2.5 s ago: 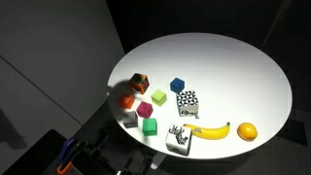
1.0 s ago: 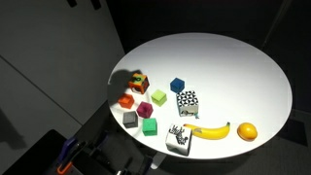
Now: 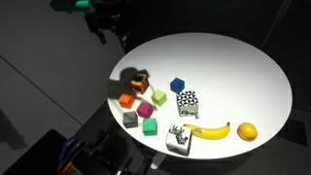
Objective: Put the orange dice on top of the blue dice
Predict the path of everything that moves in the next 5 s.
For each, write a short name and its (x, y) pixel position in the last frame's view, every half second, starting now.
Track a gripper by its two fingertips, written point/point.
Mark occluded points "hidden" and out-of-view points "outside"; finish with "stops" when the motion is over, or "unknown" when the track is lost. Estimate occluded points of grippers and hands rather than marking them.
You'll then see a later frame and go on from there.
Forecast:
gripper: (123, 46)/(105, 44) (128, 57)/(111, 55) (128, 57)/(111, 55) (129, 61)/(112, 59) (132, 68)/(117, 66) (137, 72)/(122, 70) (141, 75)/(127, 73) (144, 78)/(130, 76) (144, 80)/(131, 78) (144, 82)/(131, 80) (144, 84)/(132, 82)

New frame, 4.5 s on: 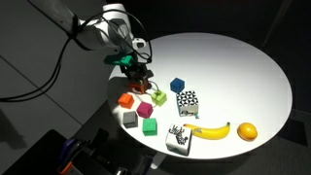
orange numbered soft dice: (139, 84) (140, 84) (141, 84) (145, 83) (150, 82) (154, 83) (157, 87) (158, 88) (157, 88) (161, 86) (169, 85)
gripper: (144, 82)/(131, 80) (144, 84)/(132, 83) (143, 83)/(135, 82) (143, 79)/(137, 78) (147, 78)/(141, 77) (154, 82)/(149, 80) (157, 87)/(153, 83) (156, 88)/(152, 84) (156, 88)/(152, 84) (159, 84)/(155, 80) (168, 84)/(165, 80)

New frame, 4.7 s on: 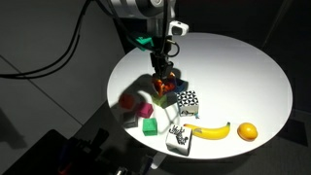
orange numbered soft dice: (164, 84) (174, 86) (182, 88) (187, 92) stops
gripper: (163, 83)/(158, 79) (173, 85)/(169, 80) (179, 87)/(177, 82) (184, 91)/(182, 85) (185, 92)/(184, 86) (184, 92)/(182, 86) (183, 93)/(181, 88) (183, 94)/(181, 87) (184, 95)/(179, 81) (182, 91)/(177, 78) (180, 86)/(175, 73)

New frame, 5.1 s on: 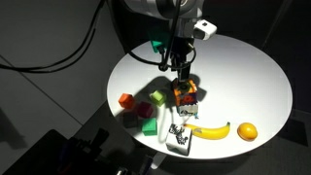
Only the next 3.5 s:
gripper: (180, 85)/(174, 72) (175, 74)/(166, 62) (167, 63)/(155, 54) (161, 55)/(144, 48) (156, 48)/(137, 42) (152, 38)/(131, 32) (149, 21)/(125, 17) (142, 3)/(117, 2)

